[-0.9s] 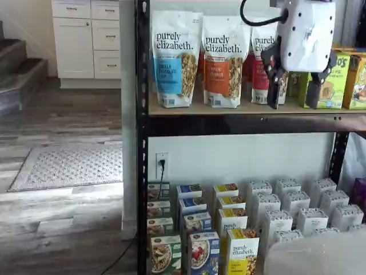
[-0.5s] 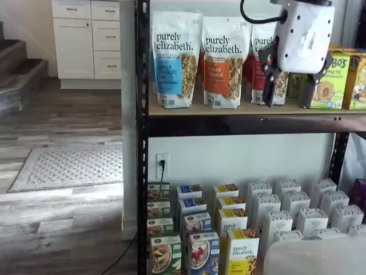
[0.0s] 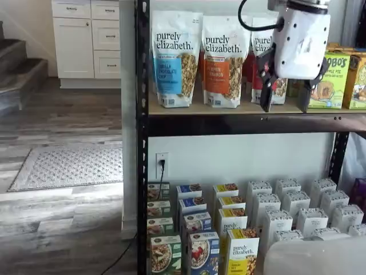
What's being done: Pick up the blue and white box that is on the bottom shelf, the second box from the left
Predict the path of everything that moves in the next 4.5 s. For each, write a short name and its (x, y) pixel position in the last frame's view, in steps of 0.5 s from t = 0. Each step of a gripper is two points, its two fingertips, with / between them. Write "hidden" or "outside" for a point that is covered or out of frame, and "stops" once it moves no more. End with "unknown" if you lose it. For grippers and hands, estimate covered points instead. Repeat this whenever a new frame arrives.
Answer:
gripper: (266, 112)/(304, 113) (257, 129)/(294, 130) (248, 154)/(283, 153) (240, 174)/(273, 173) (232, 188)/(265, 187) (225, 201)/(256, 199) (217, 213)/(248, 211) (209, 224)/(239, 222) (207, 230)/(234, 228) (206, 232)/(233, 230)

